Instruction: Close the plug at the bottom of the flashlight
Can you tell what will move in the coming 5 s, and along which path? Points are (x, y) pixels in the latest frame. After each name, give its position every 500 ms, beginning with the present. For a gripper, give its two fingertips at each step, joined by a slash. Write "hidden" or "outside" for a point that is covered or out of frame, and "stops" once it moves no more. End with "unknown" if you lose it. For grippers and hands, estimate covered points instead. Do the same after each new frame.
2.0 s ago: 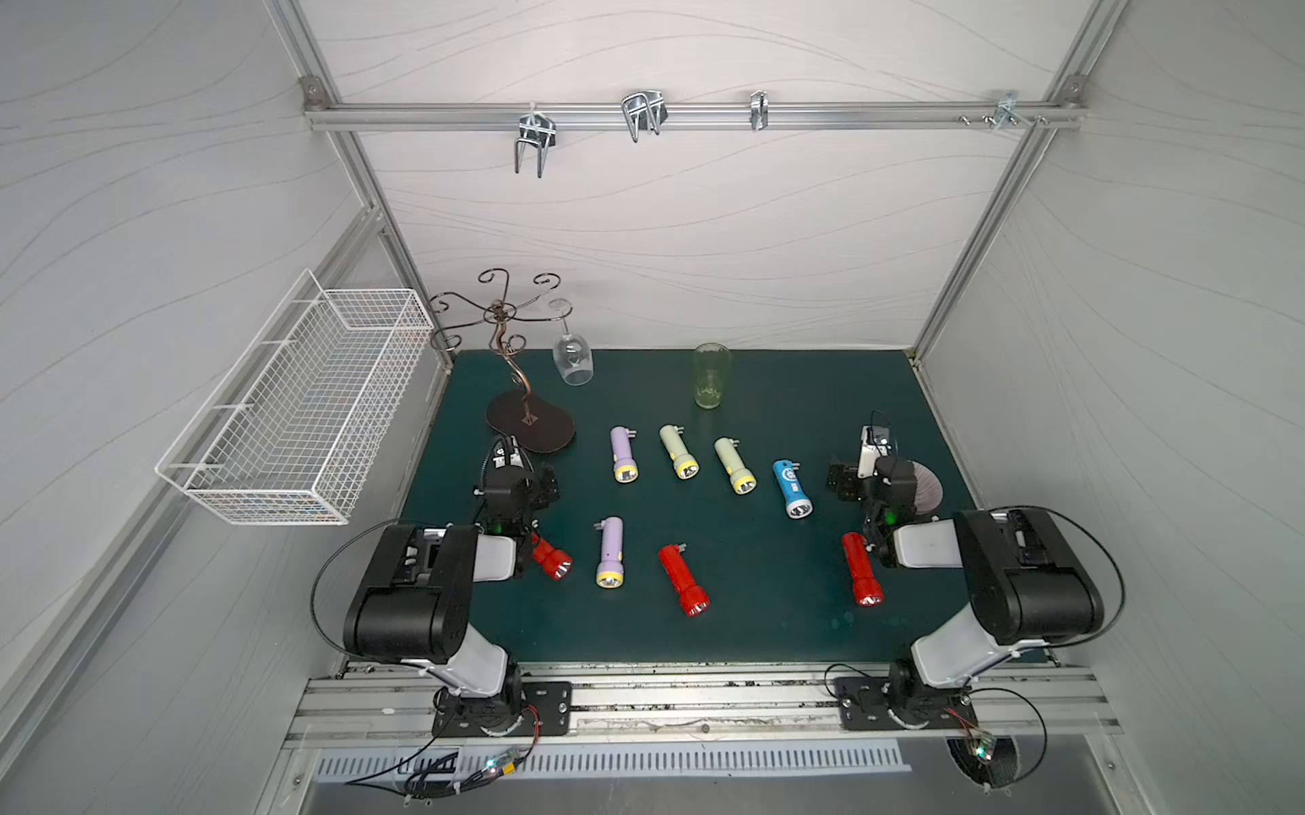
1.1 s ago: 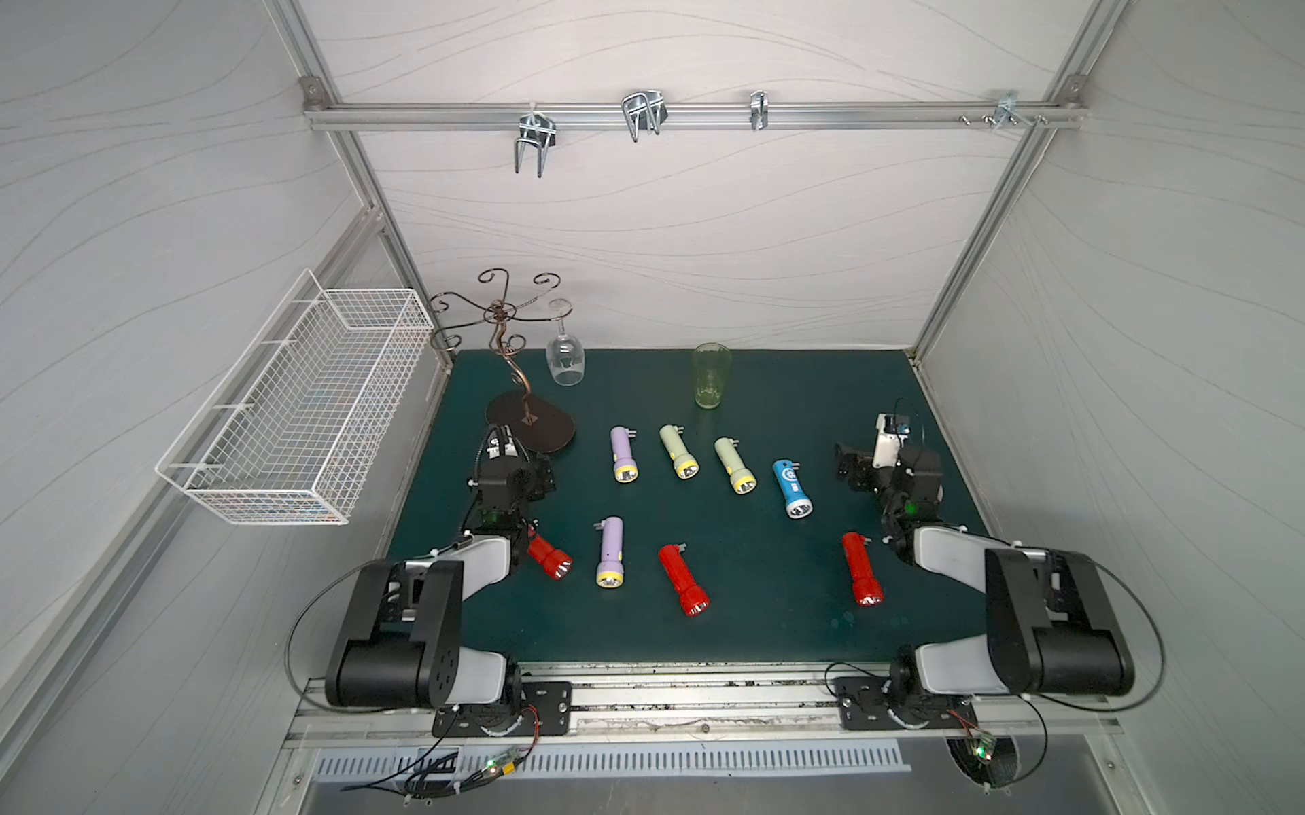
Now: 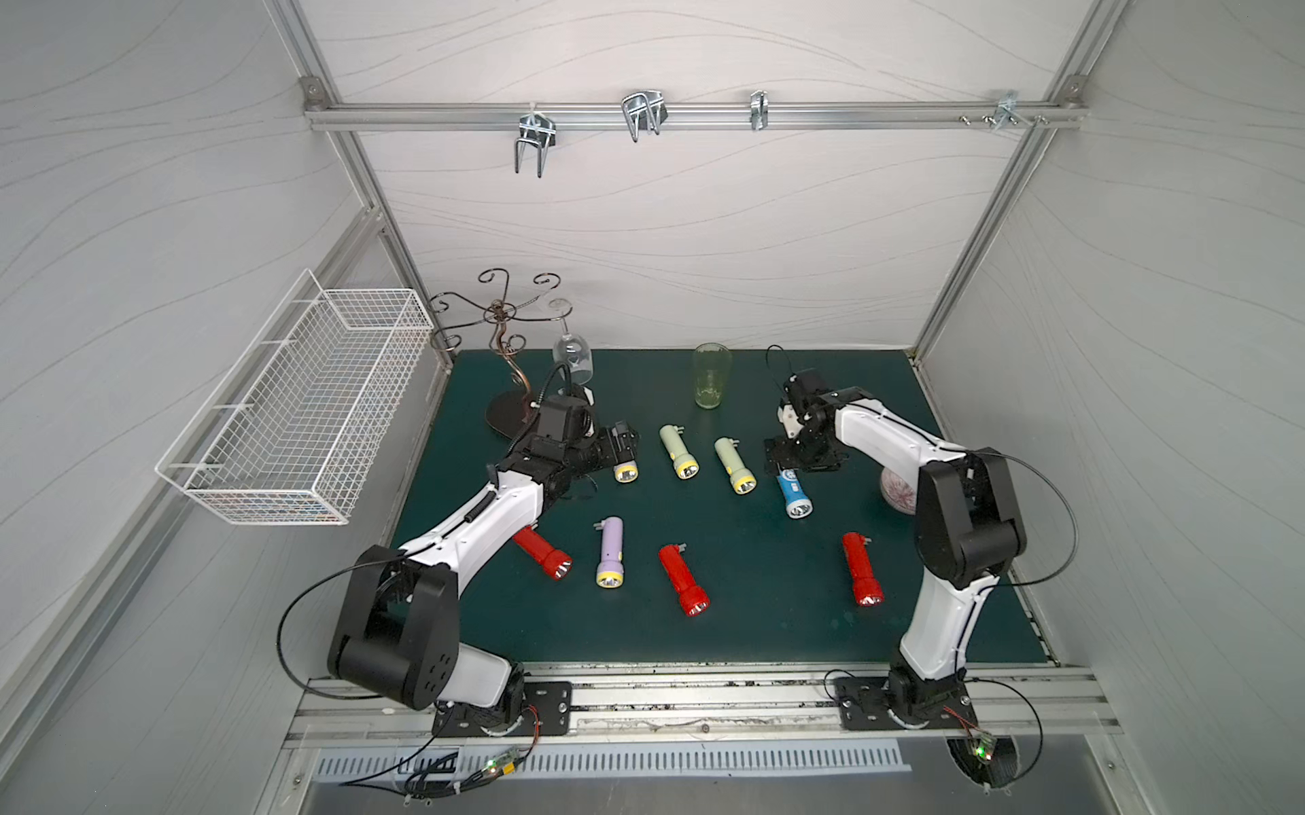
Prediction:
blue flashlight: (791, 489) (791, 489) (791, 489) (793, 472) (784, 460) (777, 456) (767, 460) stops
left gripper: (636, 452)/(632, 430) (644, 458)/(640, 438) (644, 458)/(640, 438) (650, 447)/(646, 429) (676, 445)/(684, 418) (712, 448)/(724, 417) (734, 454)/(747, 422) (737, 453)/(747, 429) (737, 446)/(741, 435) (732, 445)/(734, 439) (720, 441)/(722, 435)
right gripper: (771, 467)/(803, 463) (775, 481)/(803, 475) (777, 481)/(799, 475) (779, 464)/(801, 459) (771, 458)/(792, 449) (767, 459)/(785, 446) (759, 464)/(774, 450) stops

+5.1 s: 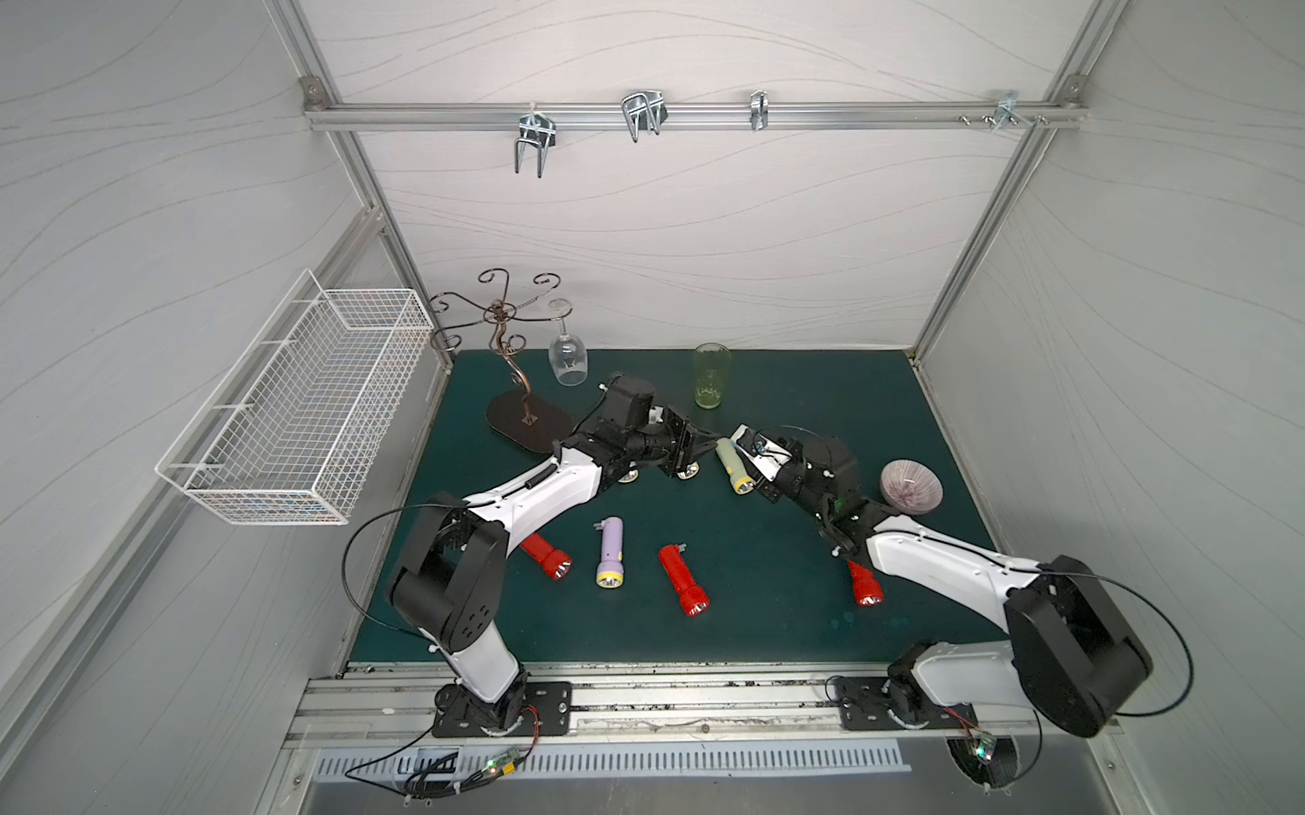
blue flashlight: (763, 463) (780, 445) (794, 445) (795, 477) stops
pale yellow-green flashlight: (734, 467) (734, 467) (734, 467) (734, 467) (734, 467) (734, 467) (734, 467) (734, 467) (734, 467) (742, 467) (768, 465)
left gripper: (718, 440)/(720, 434) (672, 437)/(672, 429) (656, 439)/(654, 431) (657, 438)/(655, 430) (659, 440)/(657, 431) (659, 442)/(658, 431) (651, 441)/(649, 426) (642, 437)/(642, 421) (639, 434)/(637, 418) (640, 434)/(639, 418) (664, 440)/(670, 423)
right gripper: (754, 467)/(769, 452) (769, 448)/(788, 437) (782, 440)/(805, 437) (783, 467)/(808, 465) (780, 456)/(810, 454) (768, 447)/(802, 444) (723, 453)/(756, 446) (717, 459)/(748, 451) (721, 460)/(745, 454) (728, 460)/(751, 454) (754, 463)/(776, 456)

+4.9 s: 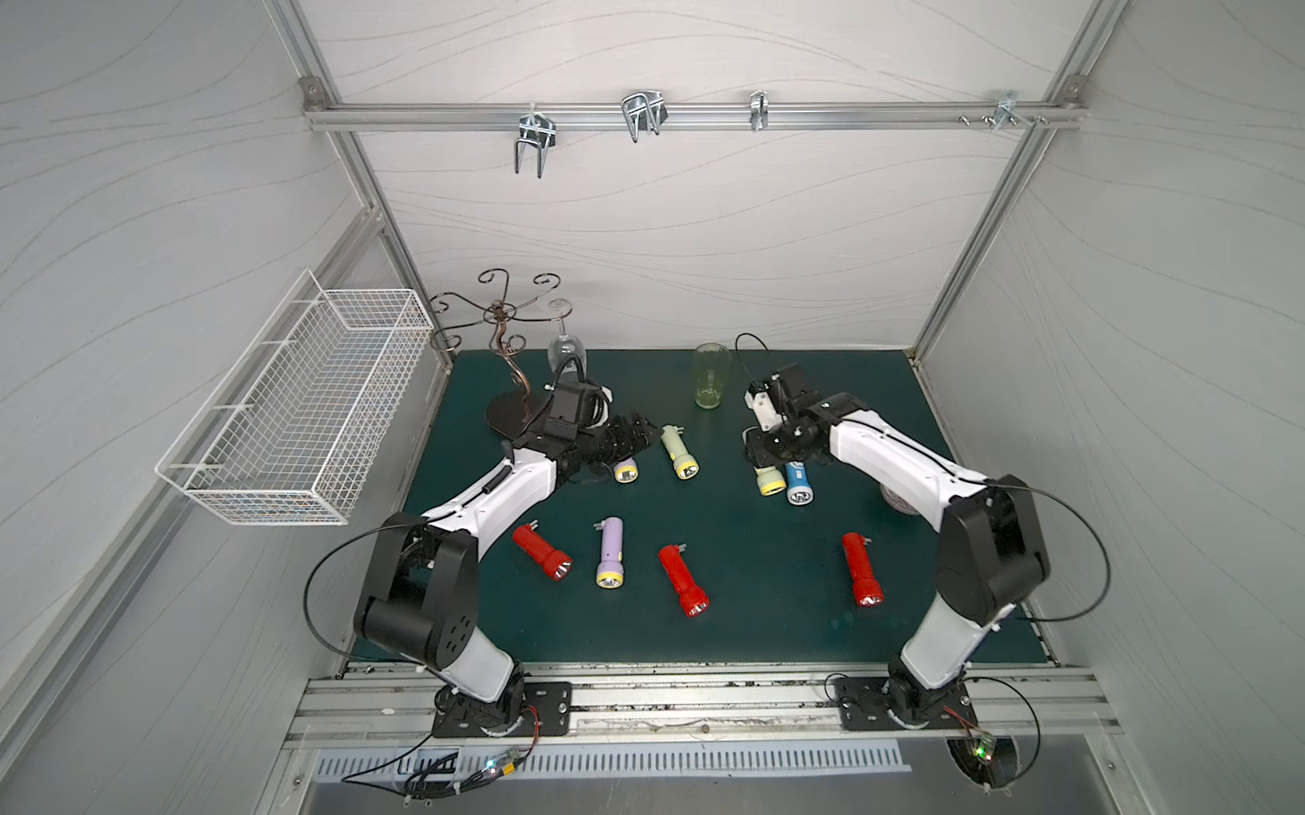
left gripper: (657, 440)/(659, 424) (695, 440)/(716, 418) (710, 452)/(724, 416) (719, 461)/(731, 424) (725, 462)/(739, 427) (728, 459)/(739, 433) (728, 449)/(732, 438) (726, 445)/(729, 438) (690, 438)/(692, 432) (658, 449)/(657, 441) (652, 463)/(650, 452)

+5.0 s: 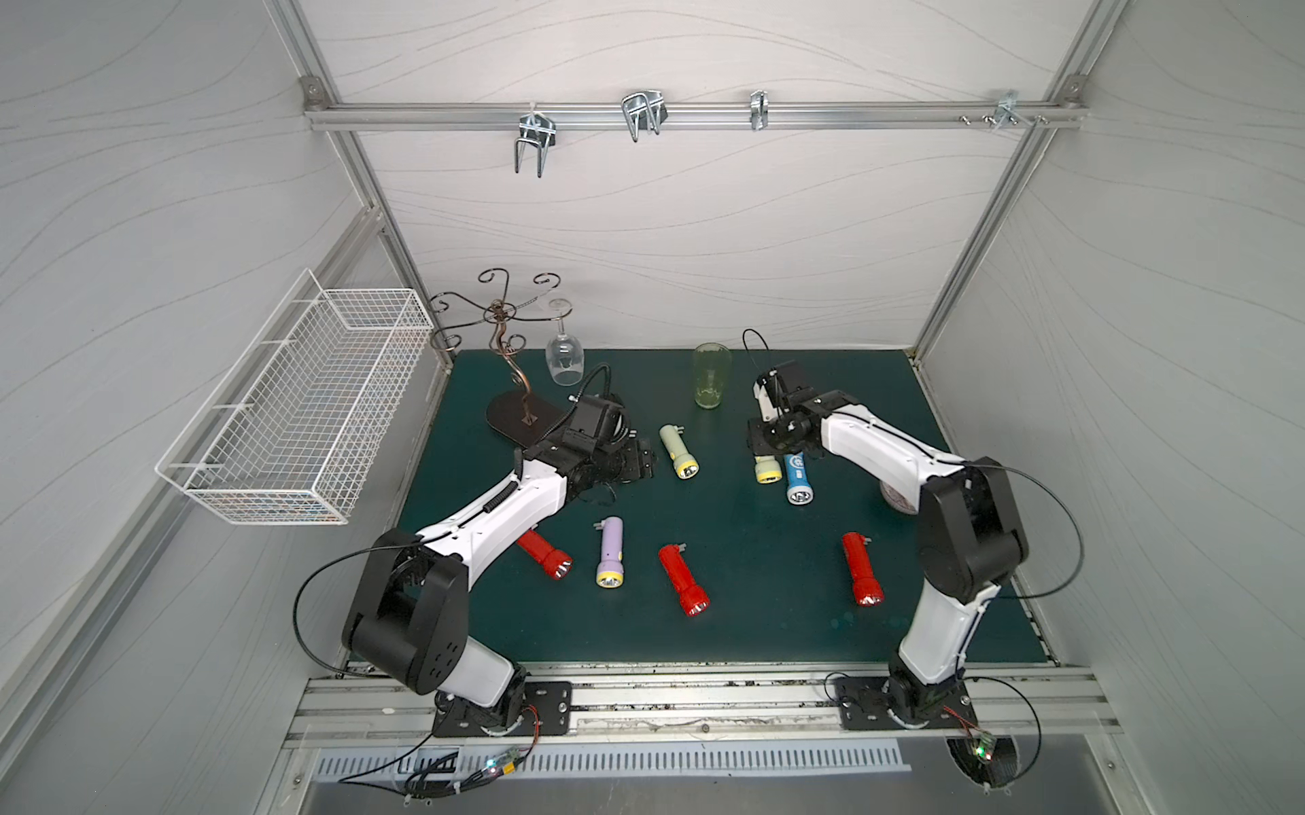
pale yellow-green flashlight: (679, 452) (679, 452) (679, 452) (679, 452) (679, 452) (682, 456) (693, 470) (732, 514) (734, 518) (733, 518) (729, 507)
left gripper: (652, 463)/(650, 452) (651, 464)/(649, 454) (642, 459)/(640, 449) (626, 452)/(623, 437) (614, 444)/(608, 425) (613, 437)/(603, 416) stops
right gripper: (752, 452)/(777, 448) (751, 469)/(775, 467) (747, 470)/(774, 468) (708, 452)/(737, 447) (675, 441)/(704, 435) (666, 453)/(692, 445) (678, 464)/(703, 458) (718, 507)/(742, 501) (717, 508)/(747, 503) (715, 509)/(746, 504) (715, 501)/(739, 496)

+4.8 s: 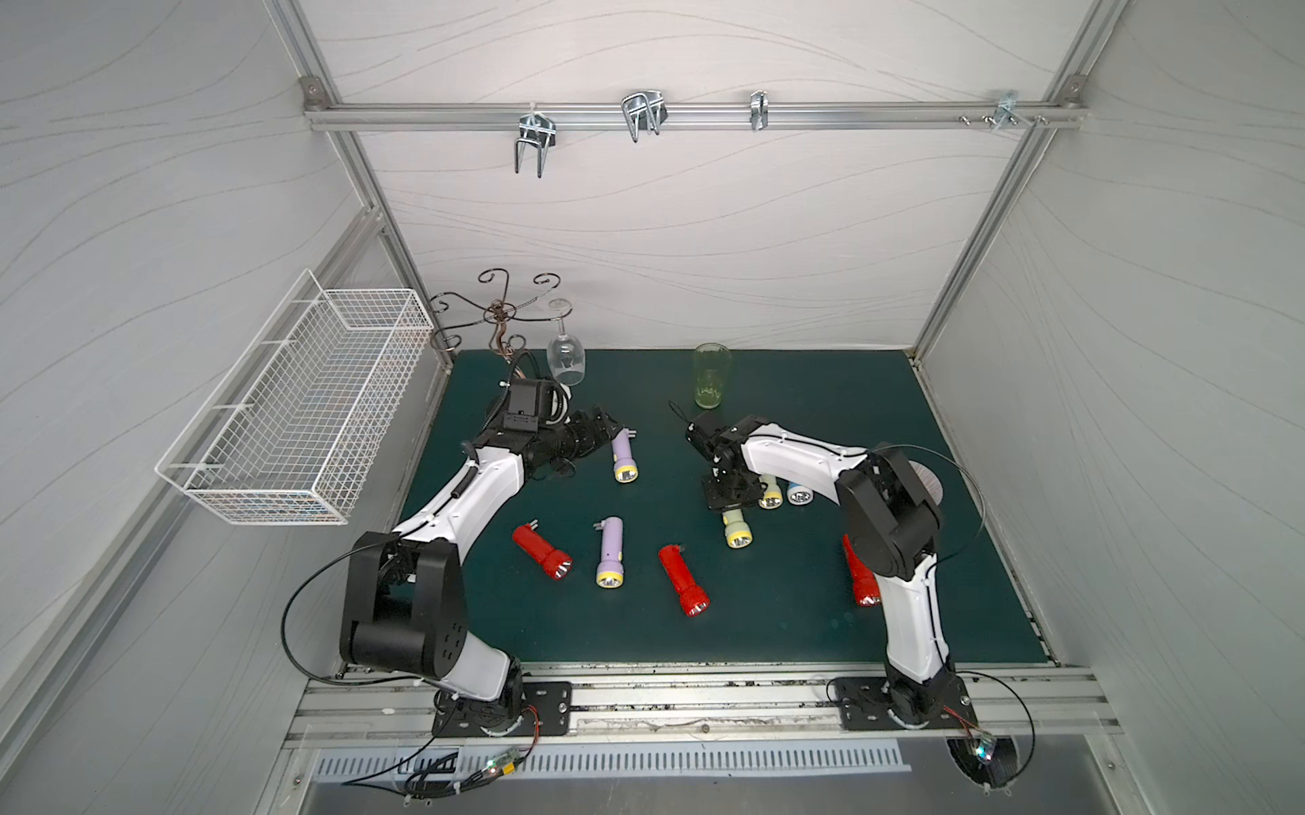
pale yellow-green flashlight: (732, 518) (723, 487) (732, 467) (737, 464) (736, 465) (736, 467) (736, 467) (738, 465) (736, 470) (732, 465) (728, 459)
left gripper: (618, 432)/(606, 414) (630, 430)/(618, 412) (649, 431)/(652, 410) (678, 451)/(688, 416) (695, 468)/(705, 429) (712, 467)/(722, 434) (716, 463)/(722, 438) (718, 454)/(720, 446) (689, 466)/(689, 458) (655, 458)/(652, 447) (620, 445)/(613, 430)
right gripper: (718, 509)/(742, 505) (709, 483)/(733, 476) (722, 472)/(742, 458) (730, 473)/(747, 457) (730, 475)/(746, 458) (730, 475)/(746, 460) (730, 475)/(746, 460) (732, 475)/(748, 458) (730, 478)/(747, 464) (724, 471)/(743, 459) (717, 460)/(738, 453)

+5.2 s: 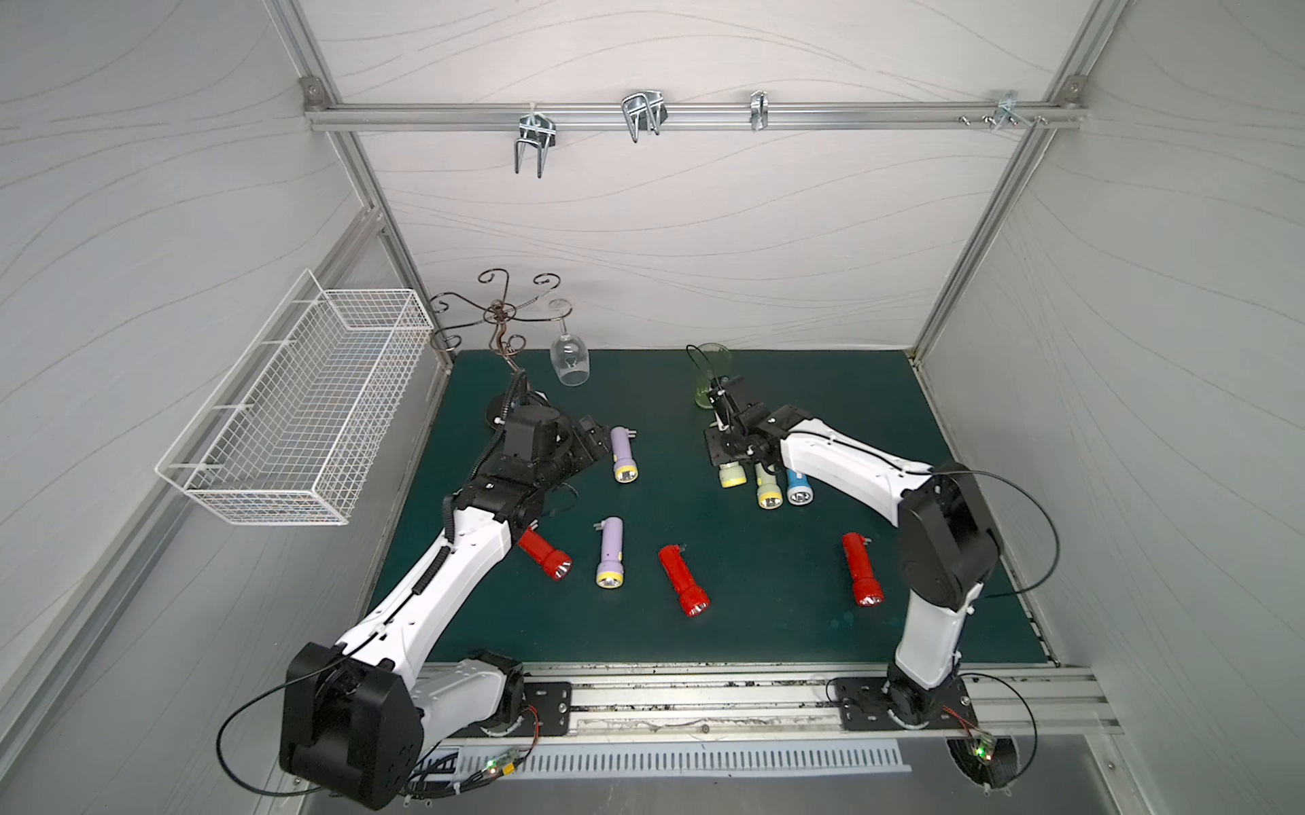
pale yellow-green flashlight: (726, 456) (728, 477) stops
red flashlight: (862, 568) (862, 568) (862, 568) (862, 568) (862, 568) (862, 568) (862, 568) (840, 566) (809, 562) stops
left gripper: (606, 440)/(597, 424) (600, 442)/(591, 426) (600, 442)/(591, 426) (606, 444)/(599, 427) (643, 454)/(637, 439) (677, 471)/(671, 458) stops
right gripper: (714, 456)/(736, 450) (714, 472)/(739, 468) (720, 475)/(746, 471) (725, 473)/(761, 471) (774, 484)/(809, 482) (830, 531)/(866, 529) (842, 550)/(871, 546) (828, 546)/(852, 546) (795, 544)/(820, 544) stops

